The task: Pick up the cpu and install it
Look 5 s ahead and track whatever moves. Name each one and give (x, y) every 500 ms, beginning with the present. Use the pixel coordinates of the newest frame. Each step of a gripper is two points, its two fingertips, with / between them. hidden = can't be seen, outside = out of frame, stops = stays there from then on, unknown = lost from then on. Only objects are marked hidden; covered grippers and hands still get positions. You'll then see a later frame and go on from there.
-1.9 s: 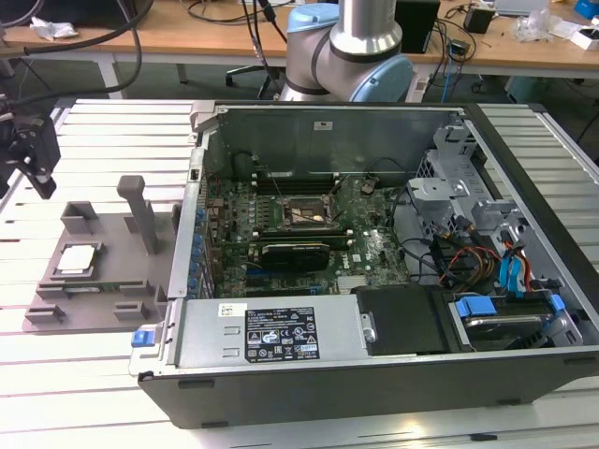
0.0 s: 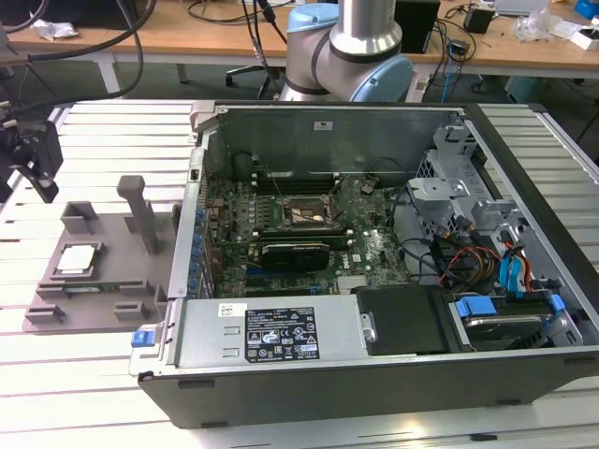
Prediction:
gripper: (54, 203)/(9, 202) (55, 204)/(10, 203) (59, 211)/(15, 210) (59, 212)/(16, 211) (60, 212)/(17, 212) (61, 213)/(17, 213) (61, 214)/(18, 214) (62, 215)/(19, 215) stops

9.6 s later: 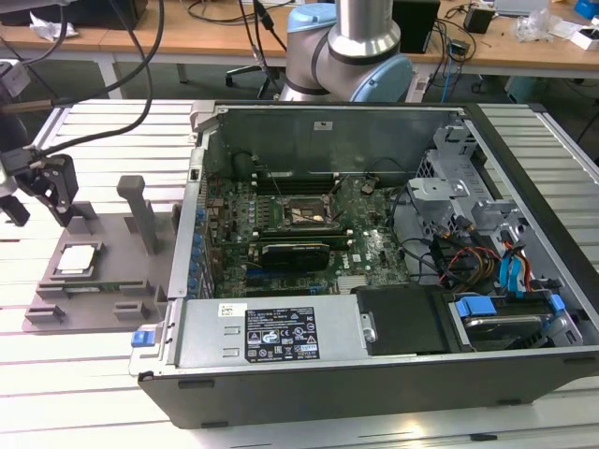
gripper: (68, 226)/(27, 226) (69, 227)/(28, 227) (69, 228)/(28, 228) (70, 228)/(29, 228) (71, 230)/(30, 230) (72, 233)/(32, 233) (75, 237)/(35, 237) (79, 241)/(39, 241) (82, 242)/(42, 242) (84, 245)/(45, 245) (86, 249)/(47, 249)

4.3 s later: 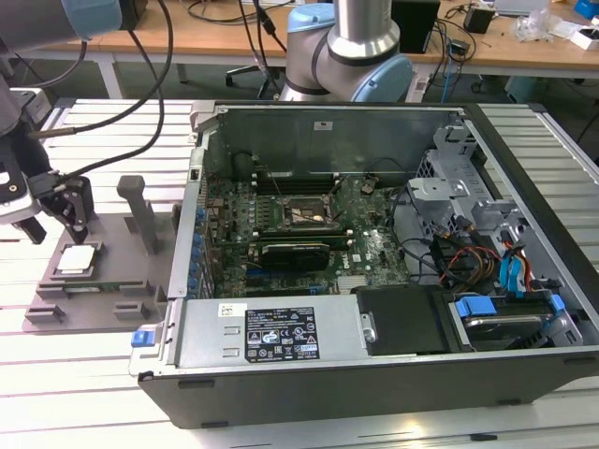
gripper: (83, 244)/(44, 244) (85, 247)/(46, 247) (88, 251)/(50, 251) (92, 257)/(55, 257) (95, 259)/(59, 260) (96, 260)/(59, 260) (96, 261)/(59, 261) (99, 260)/(54, 260) stops

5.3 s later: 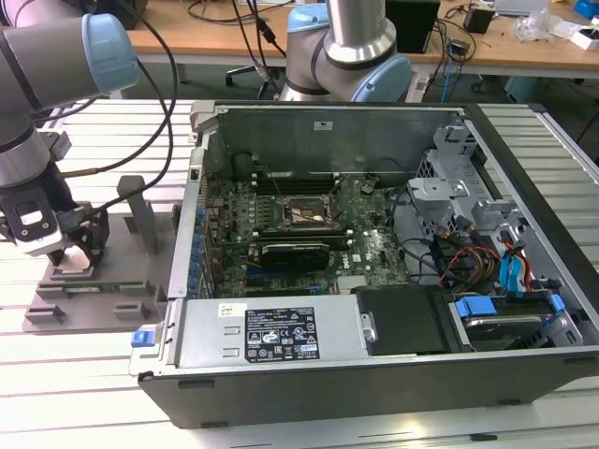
silver square CPU: (76, 258) (76, 258) (76, 258) (75, 258) (73, 257) (72, 257) (72, 257) (72, 257) (70, 256) (67, 253) (65, 249)
gripper: (99, 264)/(60, 265) (96, 265)/(64, 265) (97, 265)/(64, 266) (97, 265)/(64, 266) (92, 265)/(60, 265) (91, 264)/(59, 265) (91, 264)/(59, 265) (91, 264)/(59, 265) (90, 264)/(58, 264) (88, 260)/(55, 260) (86, 256)/(52, 257)

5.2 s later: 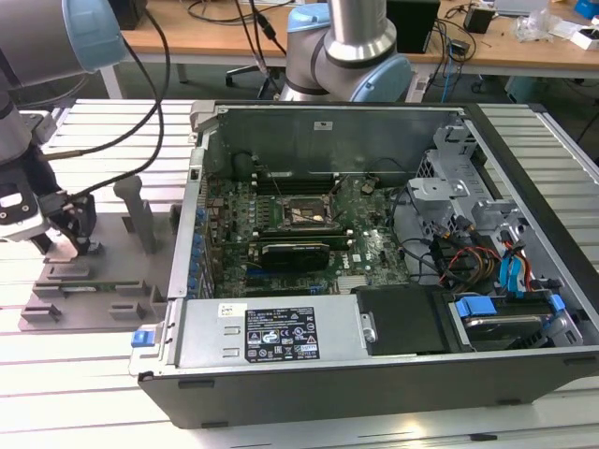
silver square CPU: (63, 247) (59, 243) (56, 239) (52, 235) (49, 231) (46, 227) (43, 223) (39, 218) (36, 213) (32, 208) (28, 202)
gripper: (84, 254)/(51, 255) (81, 249)/(47, 250) (79, 245)/(44, 246) (76, 241)/(41, 241) (73, 236)/(37, 236) (71, 233)/(35, 233) (69, 229)/(33, 230) (66, 225)/(29, 225) (63, 220)/(25, 220) (60, 215)/(22, 215) (56, 209)/(17, 209)

